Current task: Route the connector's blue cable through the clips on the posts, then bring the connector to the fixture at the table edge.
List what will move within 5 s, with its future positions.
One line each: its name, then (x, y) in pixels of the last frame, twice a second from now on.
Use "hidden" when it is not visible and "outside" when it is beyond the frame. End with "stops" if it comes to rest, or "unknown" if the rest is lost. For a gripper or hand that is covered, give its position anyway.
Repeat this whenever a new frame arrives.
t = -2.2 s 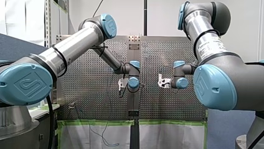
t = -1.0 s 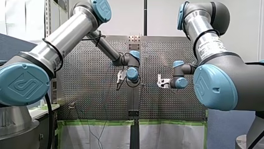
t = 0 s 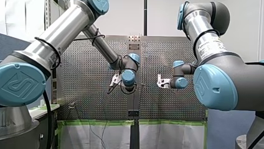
robot's left gripper: (131, 88) (140, 84) (141, 84) (139, 84) (139, 84) (142, 82) (139, 75) (136, 68) (130, 64) (124, 61) (118, 62)

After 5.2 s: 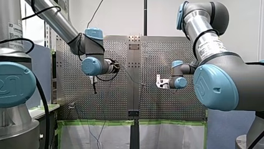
thin blue cable: (104, 102) (107, 102) (109, 102) (109, 101) (107, 99) stops
robot's left gripper: (117, 67) (116, 78) (116, 78) (116, 78) (115, 78) (115, 78) stops
robot's right gripper: (162, 85) (167, 81) (175, 73) (181, 66) (191, 58) (193, 56) (192, 63) (195, 62) (198, 65) (197, 64) (197, 63)

